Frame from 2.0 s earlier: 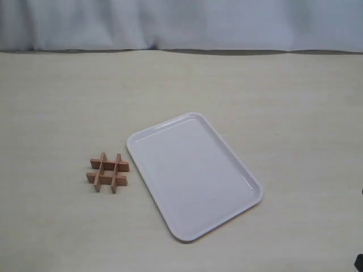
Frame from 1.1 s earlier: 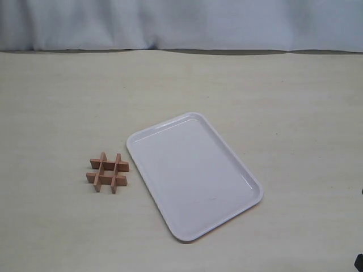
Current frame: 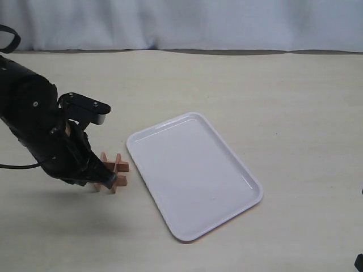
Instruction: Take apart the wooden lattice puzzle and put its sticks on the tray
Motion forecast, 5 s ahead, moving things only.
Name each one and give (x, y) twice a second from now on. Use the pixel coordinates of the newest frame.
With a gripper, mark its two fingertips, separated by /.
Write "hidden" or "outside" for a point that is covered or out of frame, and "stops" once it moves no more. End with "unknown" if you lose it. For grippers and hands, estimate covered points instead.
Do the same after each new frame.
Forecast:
notched wooden stick: (100, 172) (100, 172) (100, 172) (100, 172) (106, 171) (106, 161) (133, 135) (173, 152) (174, 172) (172, 176) (172, 176)
notched wooden stick: (109, 165) (109, 165) (109, 165) (109, 165) (117, 167) (119, 167) stops
robot's left gripper: (86, 182)/(86, 182) (86, 174)/(105, 181) (84, 183)/(104, 190) (89, 182)/(109, 188) (99, 185)/(101, 185) (98, 177)/(100, 178) (120, 138)/(122, 138) (179, 163)/(181, 164) (133, 135)/(156, 152) (71, 176)/(96, 190) (89, 189)/(112, 200)

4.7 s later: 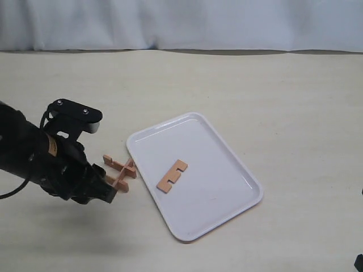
notched wooden stick: (172, 176) (172, 176) (172, 176) (172, 176) (172, 176) (172, 176) (172, 176) (172, 176) (172, 176) (181, 172) (192, 169)
notched wooden stick: (122, 177) (122, 177) (122, 177) (122, 177) (122, 177) (122, 177) (122, 177) (122, 175) (123, 172) (127, 172) (134, 165)
notched wooden stick: (112, 180) hidden hidden hidden hidden hidden hidden hidden (116, 177) (119, 175) (122, 174)
notched wooden stick: (120, 167) (120, 167) (120, 167) (120, 167) (120, 167) (120, 167) (120, 167) (121, 166) (122, 164) (127, 163) (132, 162)
white tray: (194, 175) (194, 175) (194, 175) (194, 175) (194, 175) (194, 175) (194, 175) (194, 175) (194, 175) (203, 175) (213, 174)
robot's left gripper: (80, 181)/(104, 193) (92, 191)/(116, 201) (102, 181)/(121, 188) (103, 182)/(120, 189) (104, 185)/(121, 192) (112, 186)/(129, 194) (116, 187)/(125, 192) (111, 184)/(130, 193) (112, 185)/(131, 195) (120, 185)/(129, 189) (124, 183)/(126, 184)

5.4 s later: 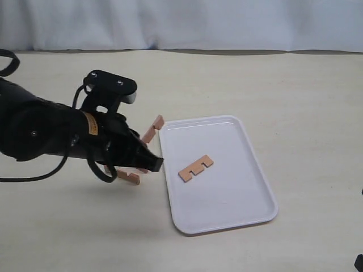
notched wooden stick: (145, 139) (212, 180) (212, 184) (212, 187) stops
notched wooden stick: (122, 174) (122, 174) (122, 174) (122, 174) (122, 174) (122, 174) hidden hidden hidden hidden (205, 145)
robot's left gripper: (138, 151)/(141, 153) (206, 188)/(208, 190) (196, 173)/(222, 197) (145, 154)/(172, 176) (94, 163)/(122, 177) (101, 160)/(139, 179) (104, 168)/(141, 186) (108, 167)/(144, 186) (108, 159)/(140, 175) (185, 115)/(219, 128) (193, 127)/(227, 140)

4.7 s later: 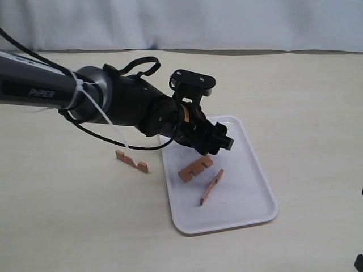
notched wooden stick: (132, 162) (132, 162) (132, 162) (132, 162) hidden hidden hidden hidden hidden (209, 160) (213, 158)
robot's left gripper: (192, 130)/(224, 143) (191, 117)/(231, 131) (135, 92)/(176, 120) (106, 119)/(148, 139) (111, 145)/(149, 165) (116, 149)/(152, 168) (120, 151)/(149, 168) (149, 100)/(183, 118) (202, 124)/(235, 143) (203, 137)/(240, 160) (193, 120)/(228, 144)

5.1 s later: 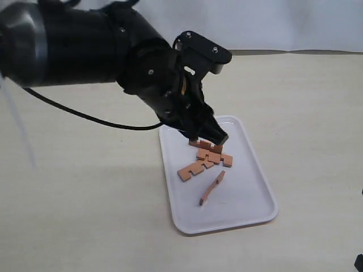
robot's left gripper: (186, 118)/(203, 131) (30, 123)/(31, 123) outside outside outside outside outside outside outside stops

